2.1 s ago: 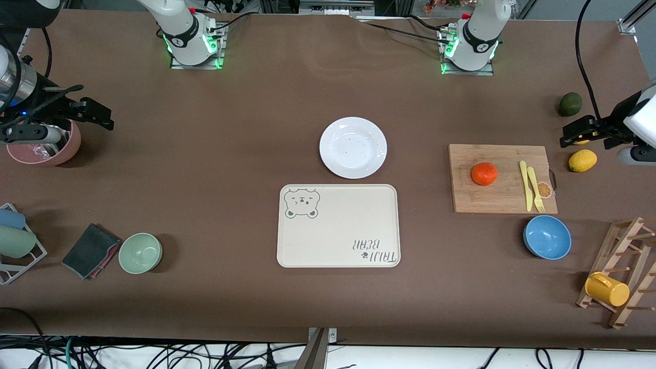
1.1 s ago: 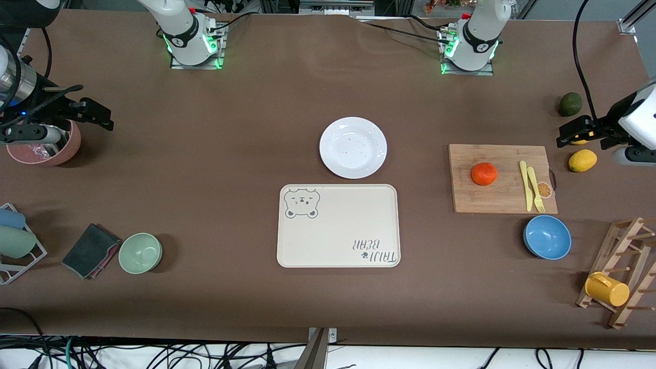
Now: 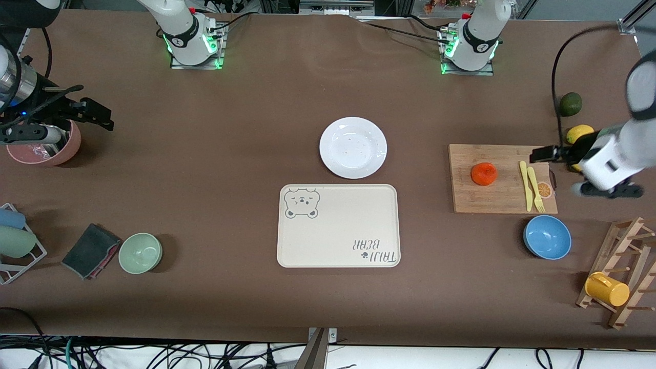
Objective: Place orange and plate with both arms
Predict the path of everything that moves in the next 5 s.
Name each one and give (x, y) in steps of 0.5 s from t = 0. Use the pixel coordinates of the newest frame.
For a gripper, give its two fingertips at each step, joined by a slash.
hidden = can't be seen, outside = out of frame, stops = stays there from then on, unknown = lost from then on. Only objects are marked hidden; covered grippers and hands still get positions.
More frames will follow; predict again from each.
orange: (484, 173) (484, 173) (484, 173) (484, 173) (484, 173) (484, 173) (458, 173) (430, 172) (375, 148) hidden hidden
robot's left gripper: (532, 159)/(566, 160) (506, 175)/(536, 176) (483, 170)/(510, 172) (475, 167)/(501, 168) (469, 169)/(495, 170) (470, 168)/(493, 170) (472, 170)/(491, 172) (415, 160)/(435, 159) (349, 136)/(368, 133) (339, 139)/(358, 136) (338, 141)/(363, 137)

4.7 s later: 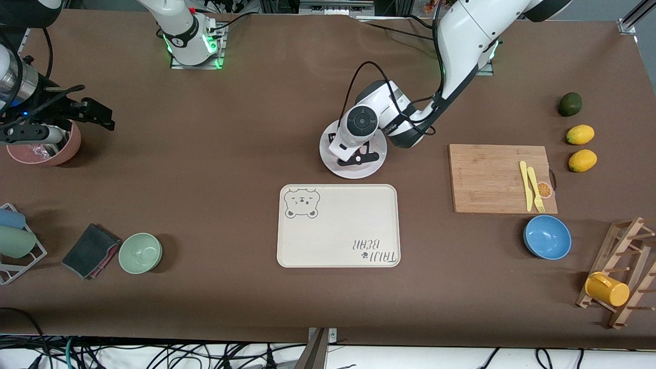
robot's left gripper: (338, 139)/(358, 136) (343, 148)/(369, 142) (400, 171)/(430, 164) (495, 185)/(524, 182) (526, 188)/(555, 184) (537, 167)/(571, 162) (540, 151)/(579, 148) (543, 149)/(582, 149) stops
robot's right gripper: (72, 127)/(111, 127) (72, 127)/(111, 127) (72, 127)/(111, 127) (81, 127)/(120, 126) (81, 127)/(120, 126) (124, 125)/(161, 119) (234, 139)/(262, 130) (294, 151)/(314, 151) (304, 152)/(321, 150) (306, 141)/(322, 134) (314, 143)/(326, 135)

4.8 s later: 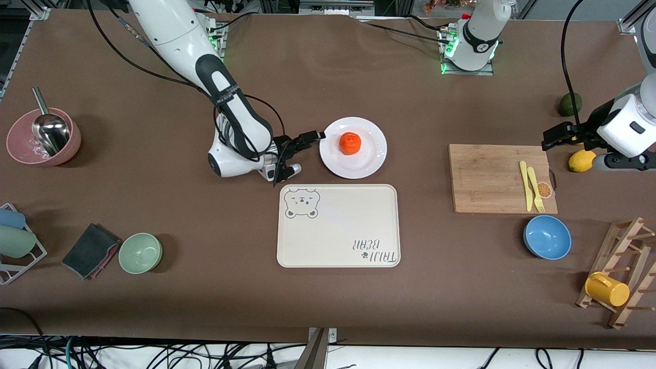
orange: (350, 144) (350, 144) (350, 144) (346, 162) (341, 187) (336, 212) (344, 217) stops
white plate: (353, 148) (353, 148) (353, 148) (348, 167) (342, 193) (336, 219) (344, 223) stops
robot's right gripper: (310, 143)/(324, 135) (316, 145)/(328, 138) (323, 151)/(329, 148) (329, 151)/(329, 151) (306, 182)/(306, 182) (307, 210)/(308, 210) (321, 216)/(322, 215) (316, 218)/(326, 216) (283, 225)/(306, 212) (209, 222)/(237, 206) (111, 178)/(147, 164)

